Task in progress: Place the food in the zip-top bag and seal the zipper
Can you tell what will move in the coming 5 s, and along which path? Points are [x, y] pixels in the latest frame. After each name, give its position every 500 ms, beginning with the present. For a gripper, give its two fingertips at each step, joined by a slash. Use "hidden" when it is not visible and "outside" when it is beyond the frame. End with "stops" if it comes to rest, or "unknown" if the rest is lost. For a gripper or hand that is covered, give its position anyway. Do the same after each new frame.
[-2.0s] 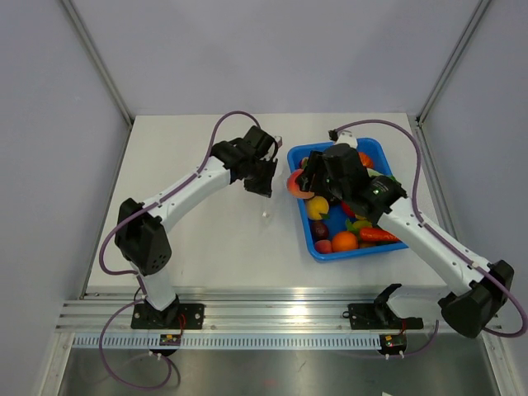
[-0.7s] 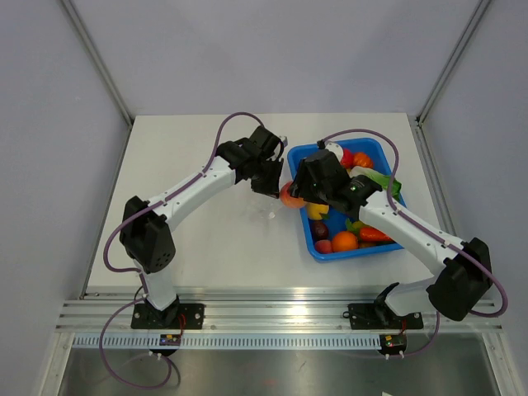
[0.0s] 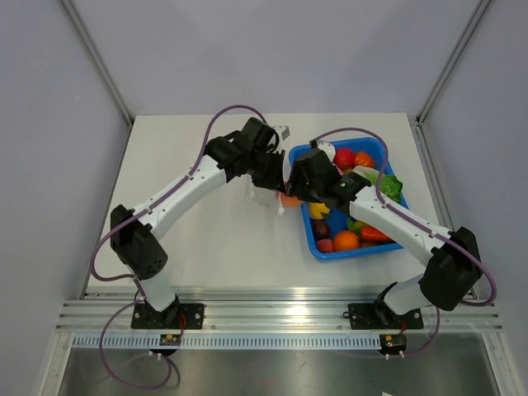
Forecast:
peach: [291, 195] [314, 198] [346, 202] [339, 218] stops
dark purple round fruit: hidden hidden [333, 196] [333, 196] [333, 196] [334, 196] [337, 196] [343, 182] [323, 183] [293, 185] [291, 190]
clear zip-top bag: [266, 194] [269, 188] [271, 182] [268, 184] [266, 182] [265, 181] [262, 179] [273, 185] [279, 195] [270, 203] [268, 201]
robot's left gripper: [285, 190]/[285, 190] [280, 185]/[280, 185] [270, 179]/[270, 179] [267, 181]/[267, 181] [264, 180]/[265, 180] [262, 178]/[262, 178] [260, 177]/[260, 177] [278, 187]/[278, 187] [286, 192]/[286, 192] [282, 196]/[282, 196] [284, 198]/[284, 198]
robot's right gripper: [286, 189]/[303, 193] [304, 177]/[322, 182] [345, 195]/[363, 200] [341, 200]/[358, 203] [328, 188]/[343, 196] [331, 185]/[345, 198] [332, 188]/[344, 200] [342, 175]/[355, 187] [306, 179]/[322, 188] [289, 179]/[304, 187] [288, 184]/[304, 192]

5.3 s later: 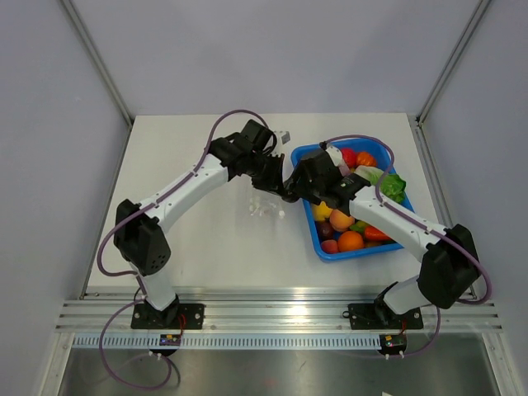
dark purple round fruit: [290, 192] [324, 199] [332, 206] [329, 218] [327, 231] stops
clear zip-top bag: [267, 200] [275, 195] [278, 194] [277, 195] [272, 198] [267, 202] [265, 207] [268, 208] [269, 210] [263, 208] [264, 209]
robot's left gripper: [284, 194]/[284, 194] [276, 191]/[276, 191] [279, 190]/[279, 190] [279, 190]/[279, 190] [279, 191]/[279, 191] [275, 192]/[275, 192] [271, 192]/[271, 192] [270, 194]/[271, 194] [269, 195]/[269, 195] [267, 201]/[267, 201] [266, 202]/[266, 202]
robot's right gripper: [286, 186]/[301, 193] [323, 182]/[339, 191] [328, 188]/[346, 195] [283, 178]/[283, 178] [279, 183]/[279, 183] [275, 193]/[275, 193] [271, 196]/[282, 199] [272, 196]/[288, 199] [271, 195]/[287, 198] [269, 185]/[284, 189] [274, 189]/[276, 189]

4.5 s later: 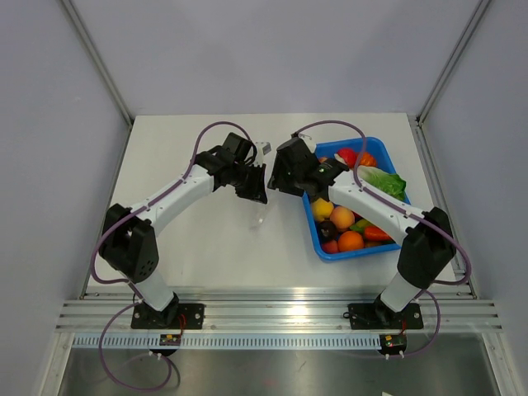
clear zip-top bag: [262, 208] [264, 210] [261, 209] [257, 208] [253, 207] [261, 211] [271, 216] [271, 218] [273, 222] [274, 223] [279, 222]
robot's left gripper: [267, 201]/[267, 201] [266, 202]/[266, 202] [267, 197]/[267, 197] [266, 198]/[266, 198] [266, 198]/[267, 198] [263, 200]/[263, 200] [264, 204]/[264, 204] [267, 205]/[267, 205] [266, 214]/[266, 214] [266, 220]/[266, 220] [270, 222]/[270, 222]
robot's right gripper: [269, 185]/[284, 189] [274, 189]/[275, 189] [271, 200]/[271, 200] [259, 204]/[264, 204] [257, 202]/[260, 202] [268, 203]/[276, 202] [275, 198]/[286, 198] [279, 203]/[290, 203] [280, 206]/[291, 206] [282, 212]/[292, 212] [279, 199]/[289, 200]

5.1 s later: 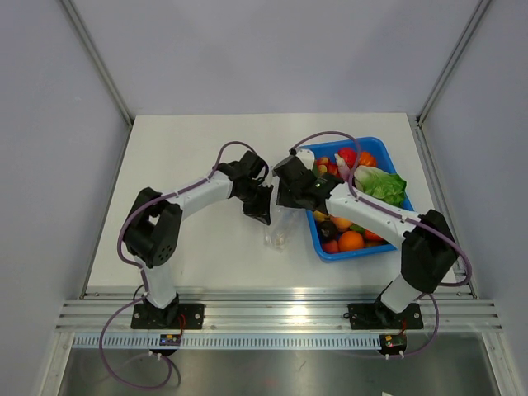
dark purple round fruit: [327, 231] [327, 231] [327, 231] [324, 218] [320, 204] [316, 190] [302, 181] [295, 186] [290, 188] [287, 192] [300, 199]
clear zip-top bag: [280, 221] [272, 213] [275, 198] [275, 195] [276, 193] [277, 192] [276, 197] [270, 199] stops
robot's left gripper: [269, 223]/[269, 223] [265, 211]/[265, 211] [266, 196]/[266, 196] [269, 193]/[269, 193] [268, 188]/[268, 188] [274, 189]/[274, 189] [281, 191]/[281, 191] stops
robot's right gripper: [280, 199]/[291, 200] [320, 196]/[335, 200] [322, 217]/[345, 223] [317, 226]/[341, 233] [315, 223]/[332, 230] [310, 184]/[328, 191] [288, 176]/[304, 183] [285, 184]/[301, 192] [282, 183]/[297, 191] [279, 188]/[293, 195] [294, 192]/[310, 198]

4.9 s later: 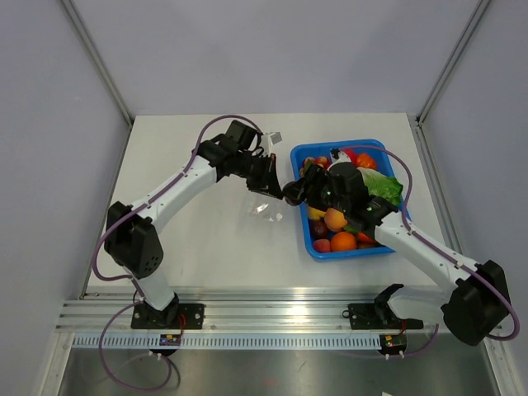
dark purple round fruit: [293, 194] [320, 215] [328, 225] stops
clear zip-top bag: [266, 203] [276, 196] [279, 196] [274, 200] [268, 201] [268, 205] [279, 213] [276, 214] [266, 214] stops
robot's left gripper: [283, 197]/[283, 197] [283, 191]/[283, 191] [282, 191]/[282, 191] [281, 191]/[281, 191] [279, 193]/[279, 193] [275, 194]/[275, 194] [271, 202]/[271, 202] stops
robot's right gripper: [286, 191]/[301, 197] [317, 209]/[336, 214] [314, 187]/[314, 187] [282, 183]/[282, 183] [278, 193]/[278, 193] [276, 199]/[283, 200] [285, 197]/[295, 197] [283, 200]/[293, 200] [280, 201]/[289, 201] [278, 198]/[287, 198] [309, 202]/[333, 205]

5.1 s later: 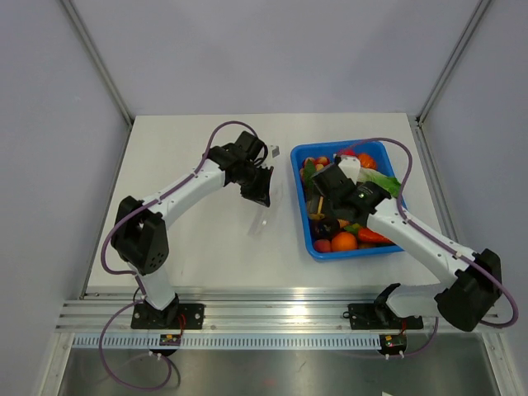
dark purple round fruit: [328, 227] [328, 227] [328, 227] [311, 214] [287, 197] [280, 194] [280, 197] [289, 193] [300, 187] [309, 183] [315, 181]
clear zip-top bag: [266, 210] [267, 208] [267, 207] [266, 209] [264, 211] [262, 211] [258, 210] [264, 206] [272, 201] [279, 197] [284, 195]
robot's left gripper: [269, 204]/[269, 204] [270, 204]/[270, 204] [271, 203]/[271, 203] [271, 203]/[271, 203] [269, 202]/[269, 202] [269, 201]/[269, 201] [270, 201]/[270, 201] [277, 194]/[277, 194] [291, 187]/[291, 187] [308, 184]/[308, 184] [305, 185]/[305, 185]
robot's right gripper: [317, 207]/[343, 211] [317, 224]/[343, 227] [318, 224]/[338, 226] [291, 187]/[311, 188] [271, 190]/[290, 190] [270, 194]/[289, 196] [271, 197]/[289, 199] [277, 191]/[294, 195] [290, 184]/[306, 189] [307, 183]/[320, 190] [302, 182]/[312, 187]

